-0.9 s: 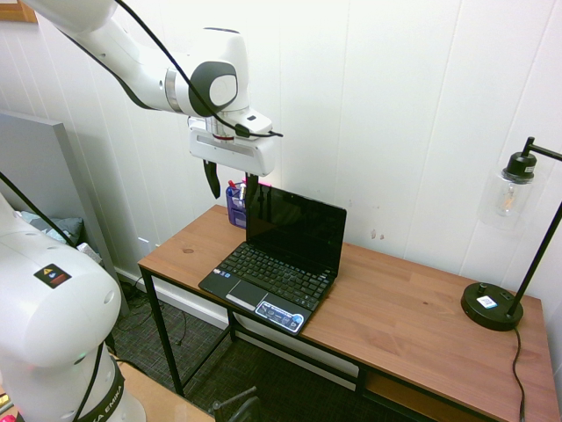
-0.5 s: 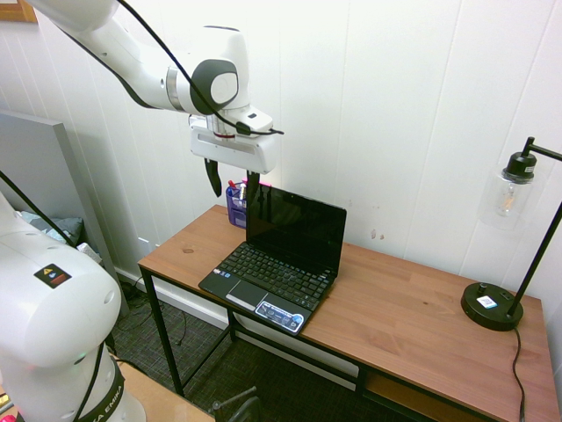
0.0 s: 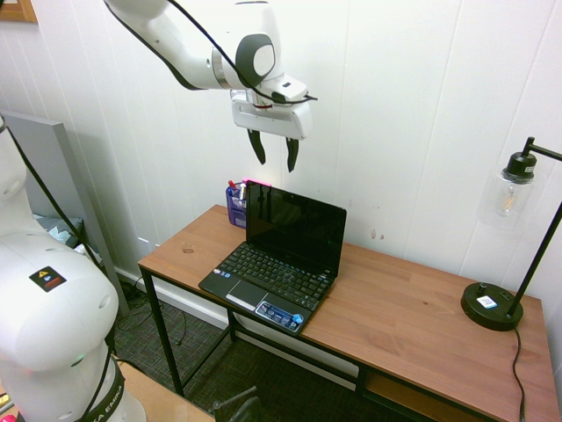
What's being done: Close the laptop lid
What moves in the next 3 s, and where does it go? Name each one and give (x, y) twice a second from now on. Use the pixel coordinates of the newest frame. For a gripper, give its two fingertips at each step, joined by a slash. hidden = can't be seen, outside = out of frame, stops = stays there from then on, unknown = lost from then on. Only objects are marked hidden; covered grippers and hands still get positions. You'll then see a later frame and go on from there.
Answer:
black laptop lid: (294, 227) (294, 227) (294, 227) (294, 227) (287, 236) (278, 248) (272, 255)
robot gripper: (263, 164)/(291, 171) (289, 182)/(313, 191) (295, 189)/(313, 196) (299, 191)/(307, 195) (285, 209)/(291, 211) (268, 230)/(272, 232) (257, 243)/(261, 244)

